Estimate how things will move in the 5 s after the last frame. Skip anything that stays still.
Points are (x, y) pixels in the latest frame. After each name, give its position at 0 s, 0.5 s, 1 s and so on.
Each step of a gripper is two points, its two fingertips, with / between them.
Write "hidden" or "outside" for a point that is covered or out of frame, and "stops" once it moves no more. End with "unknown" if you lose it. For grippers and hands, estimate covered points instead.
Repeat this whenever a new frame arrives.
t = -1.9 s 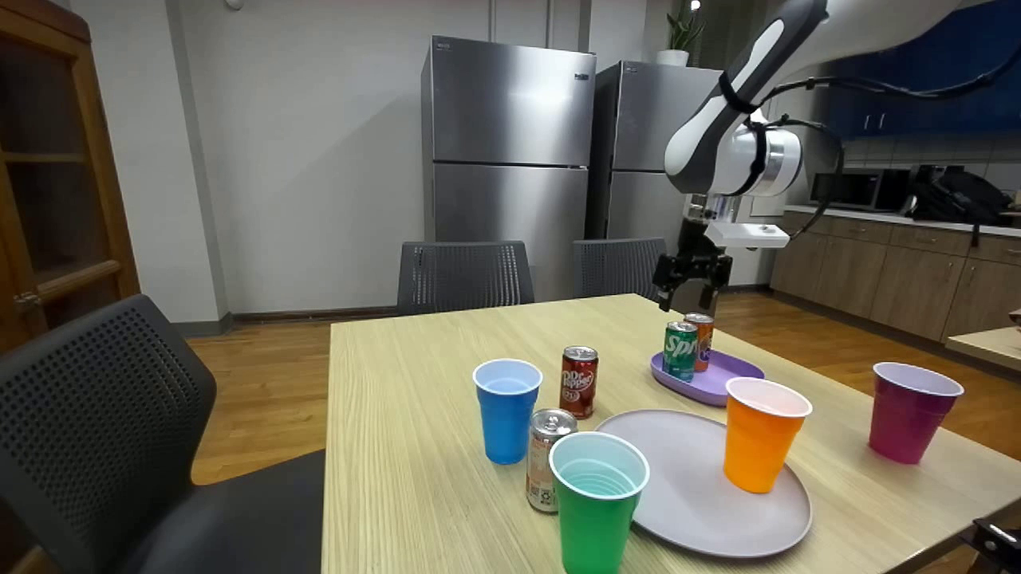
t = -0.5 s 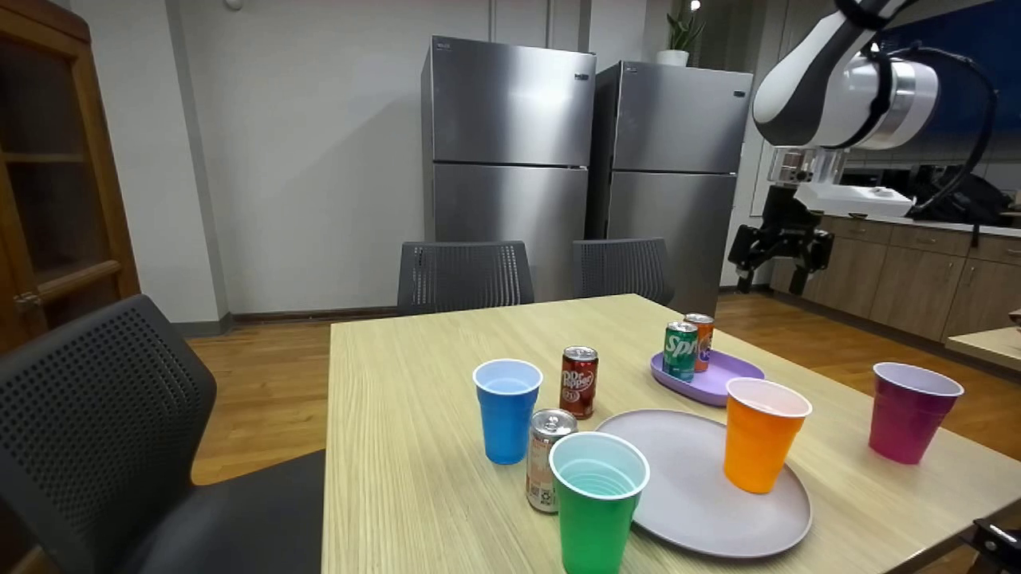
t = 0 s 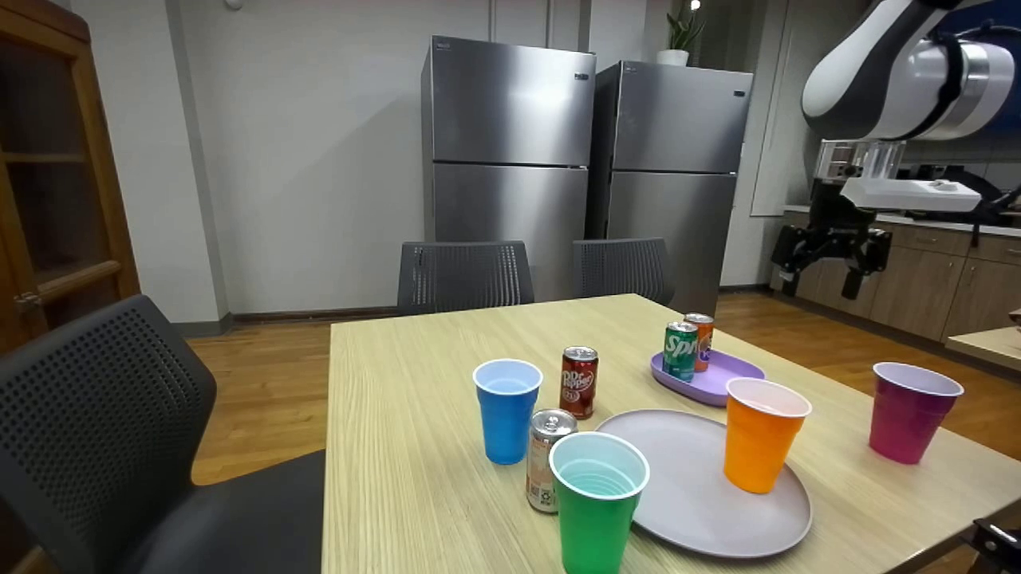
magenta plastic cup: (911, 413) (911, 413) (911, 413) (911, 413) (911, 413) (911, 413) (911, 412) (911, 410) (901, 395) (865, 355) (818, 345)
gripper: (846, 297)/(792, 297) (892, 305)/(831, 306) (919, 323)/(852, 322) (924, 337)/(855, 336) (920, 363)/(851, 361) (911, 375)/(844, 375) (889, 387)/(858, 388) (879, 387)/(876, 387) (870, 374)/(867, 374) (839, 337)/(836, 337) (792, 318)/(790, 318)

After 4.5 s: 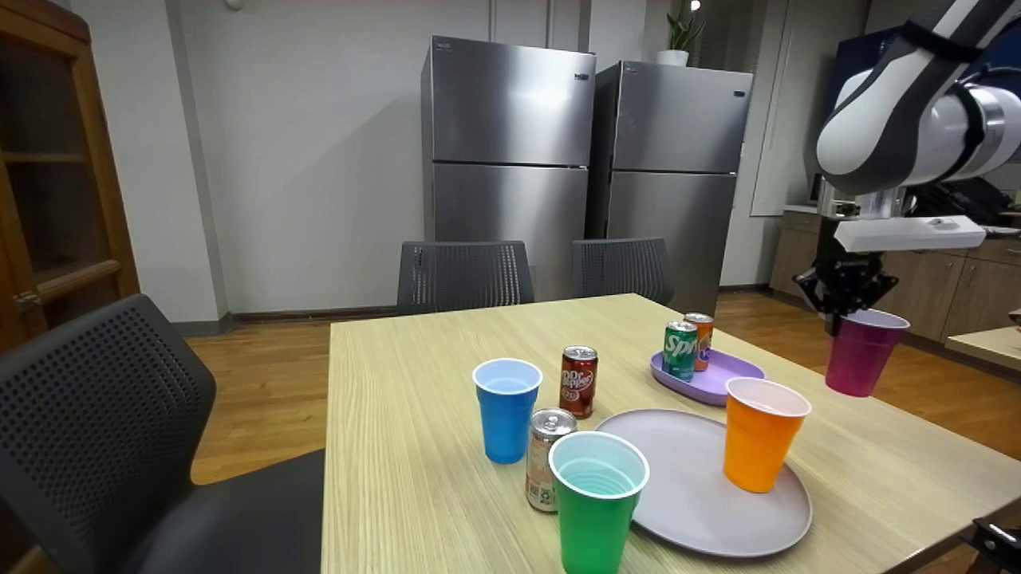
magenta plastic cup: (863, 352) (815, 344) (767, 336) (726, 336) (688, 341) (654, 347) (636, 356) (638, 371) (648, 383) (647, 391) (637, 398)
gripper: (836, 335)/(834, 335) (789, 318)/(787, 318) (744, 314)/(742, 314) (698, 321)/(696, 321) (666, 325)/(664, 325) (631, 331)/(629, 331) (612, 340)/(609, 341) (612, 354)/(609, 354) (624, 367)/(621, 367) (623, 373)/(620, 374) (607, 376)/(604, 377)

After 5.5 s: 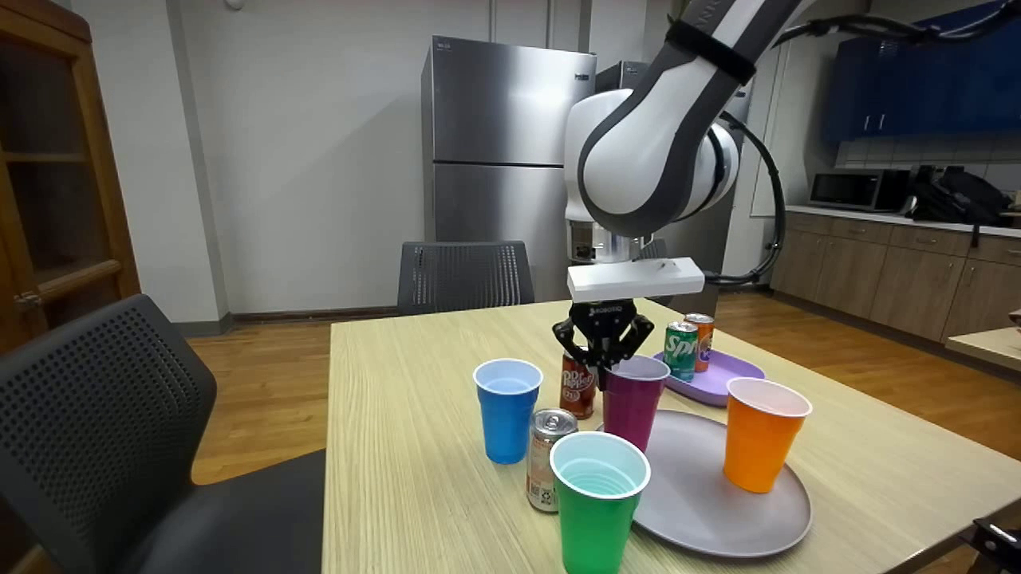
gripper: (604, 387)/(601, 388) (602, 388)/(599, 389) (603, 391)/(600, 391) (619, 383)/(582, 389) (617, 354)/(556, 362) (608, 334)/(548, 341) (612, 333)/(554, 339) (610, 347)/(555, 354) (601, 353)/(547, 362) (560, 353)/(531, 358) (545, 340)/(517, 345)

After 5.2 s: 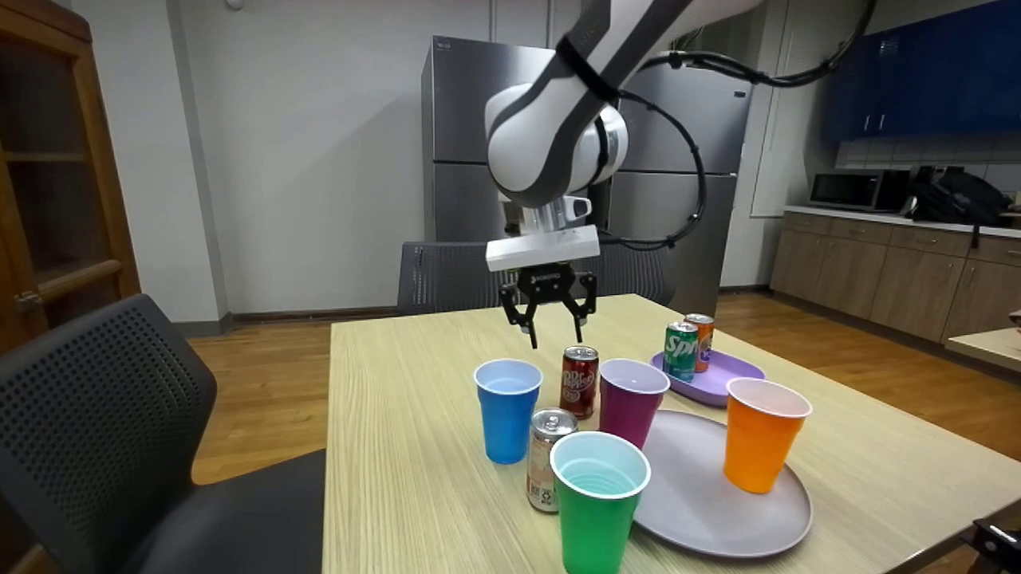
red Dr Pepper can: (579, 383) (579, 383) (579, 383) (579, 383) (579, 383) (578, 383) (574, 383) (571, 383) (570, 377) (574, 358) (588, 332)
gripper: (575, 340)/(536, 346) (628, 342)/(577, 350) (626, 342)/(575, 349) (625, 343)/(575, 350) (603, 349)/(552, 352) (598, 360)/(546, 360) (599, 363)/(547, 363) (591, 367)/(555, 368) (590, 366)/(554, 366) (591, 347)/(556, 346) (607, 319)/(574, 317)

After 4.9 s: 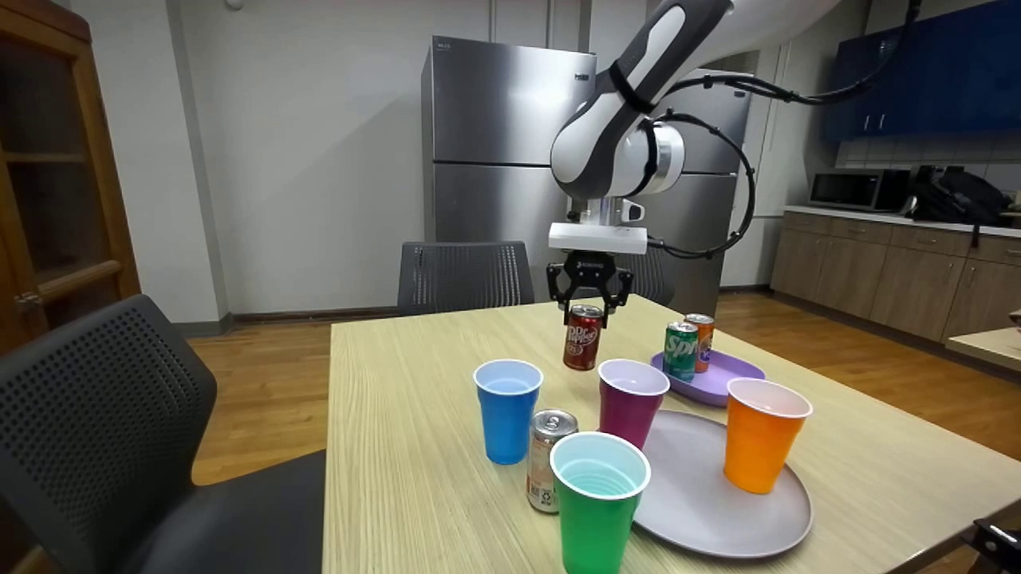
red Dr Pepper can: (582, 338) (604, 316) (625, 293) (653, 283) (681, 273) (720, 279) (753, 303) (752, 322) (751, 341) (746, 346) (742, 351)
gripper: (602, 327)/(568, 325) (622, 308)/(589, 303) (645, 286)/(614, 281) (669, 271)/(639, 266) (701, 263)/(669, 259) (743, 267)/(710, 264) (774, 290)/(738, 289) (777, 313)/(741, 311) (774, 330)/(738, 328) (768, 337)/(733, 335) (762, 340)/(728, 338)

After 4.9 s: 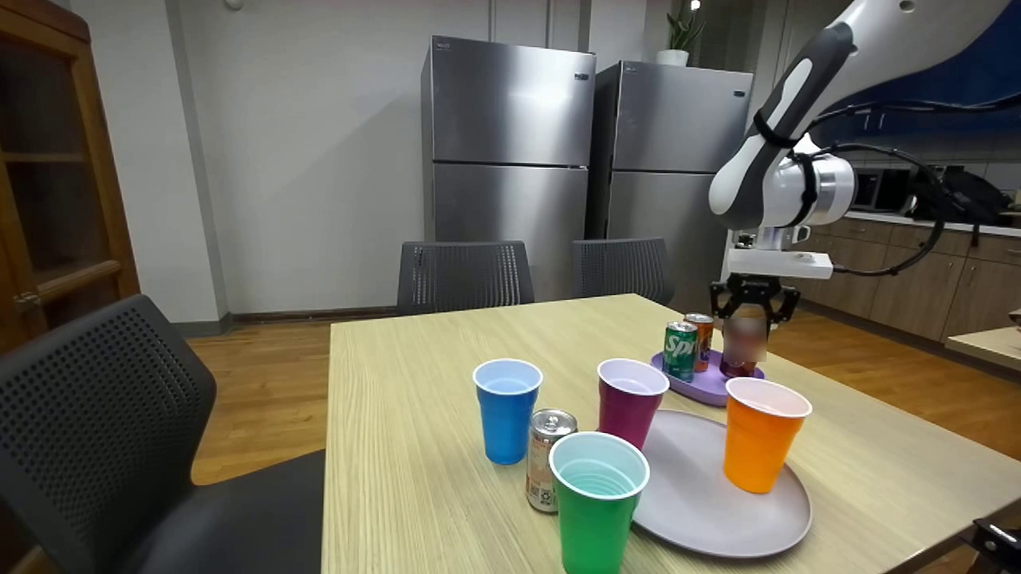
gripper: (763, 340)/(728, 338) (764, 337)/(722, 334) (766, 329)/(715, 326) (753, 303)/(704, 299) (725, 273)/(678, 268) (677, 257)/(631, 251) (627, 253)/(581, 247) (575, 254)/(529, 251) (557, 255)/(513, 254) (547, 257)/(503, 257) (524, 280)/(481, 280)

